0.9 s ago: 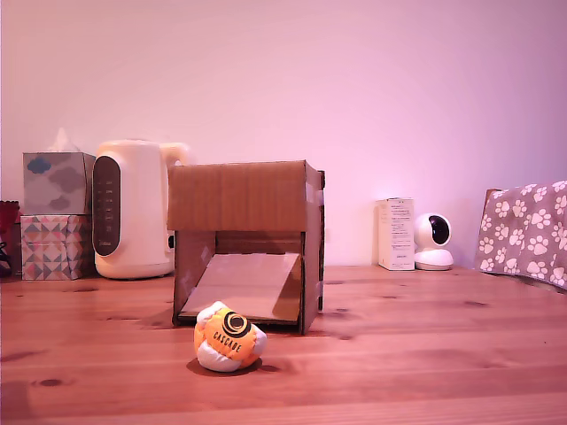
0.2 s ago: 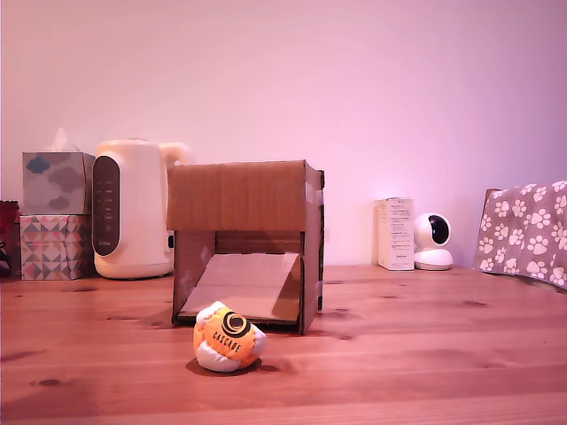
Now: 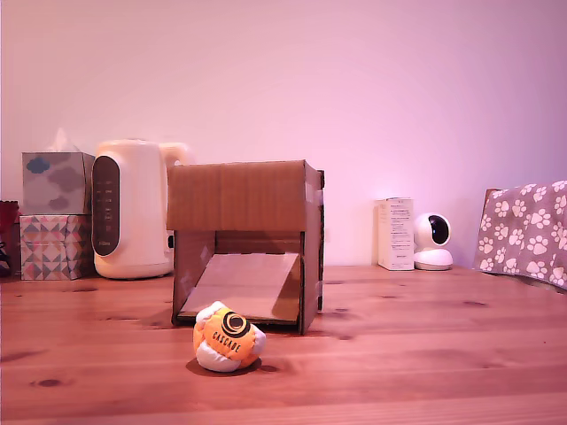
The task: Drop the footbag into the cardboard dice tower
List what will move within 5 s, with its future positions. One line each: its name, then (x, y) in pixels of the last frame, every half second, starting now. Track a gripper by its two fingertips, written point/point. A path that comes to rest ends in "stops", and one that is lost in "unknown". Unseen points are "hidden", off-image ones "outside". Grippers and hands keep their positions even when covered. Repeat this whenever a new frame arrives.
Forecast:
orange and white footbag: (229, 338) (229, 338) (229, 338) (229, 338) (229, 338) (229, 338) (229, 338) (229, 332) (214, 212) (210, 94) (215, 96)
gripper: outside outside (133, 166)/(134, 166) (164, 247)/(176, 241) (185, 257)/(229, 251) (221, 312)/(269, 315) (218, 337)/(264, 344) (233, 337)/(245, 339) (220, 215)/(228, 213) (204, 48)/(213, 43) (249, 61)/(258, 56)

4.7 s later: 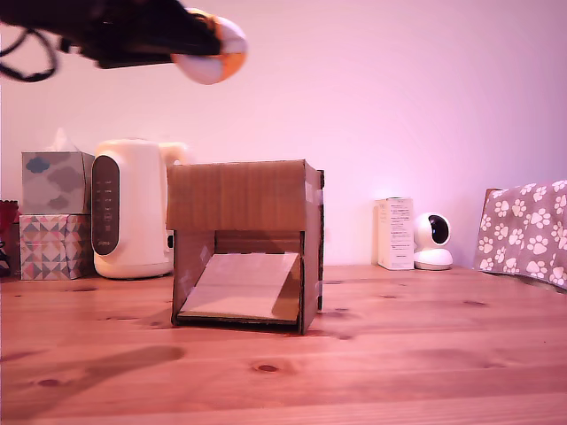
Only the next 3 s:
orange and white footbag: (208, 47) (219, 128) (230, 210) (241, 291) (227, 319) stops
gripper: (214, 45)/(223, 40) (259, 96)/(268, 92) (265, 157)/(273, 154) (251, 140)/(288, 127) (255, 103)/(260, 100) (239, 79)/(239, 79) (176, 109)/(176, 109)

